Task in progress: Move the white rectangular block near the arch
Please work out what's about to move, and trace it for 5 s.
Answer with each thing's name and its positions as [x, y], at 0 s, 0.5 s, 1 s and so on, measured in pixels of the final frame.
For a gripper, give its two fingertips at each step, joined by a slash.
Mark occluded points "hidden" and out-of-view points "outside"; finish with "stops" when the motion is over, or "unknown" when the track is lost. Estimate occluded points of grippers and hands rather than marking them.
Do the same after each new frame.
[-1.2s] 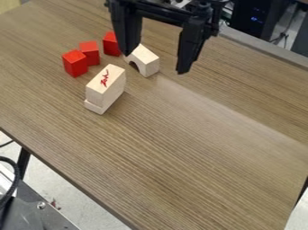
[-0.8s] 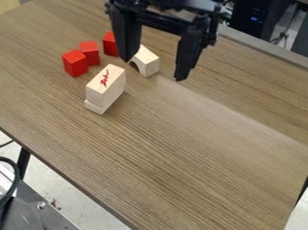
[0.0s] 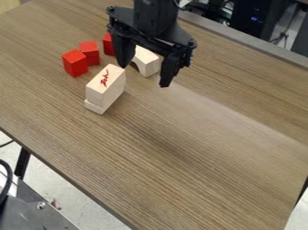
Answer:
white rectangular block with red writing: [106, 82] [106, 82] [106, 82] [106, 82] [106, 82] [106, 81] [106, 78] [105, 75] [116, 73] [143, 70] [170, 67]
black robot gripper: [123, 67]/[164, 86] [114, 69]/[149, 87] [105, 66]/[138, 83] [101, 68]/[134, 85] [99, 70]/[131, 87] [98, 68]/[127, 84] [98, 66]/[123, 80] [99, 65]/[120, 76] [110, 63]/[129, 73] [137, 60]/[157, 70] [163, 58]/[184, 67]

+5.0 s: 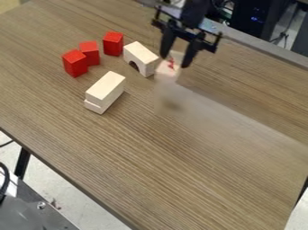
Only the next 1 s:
white rectangular block with red writing: [170, 67] [179, 83] [185, 93]
black robot gripper: [163, 58]/[184, 67] [171, 74]/[193, 86] [176, 84]/[198, 97]

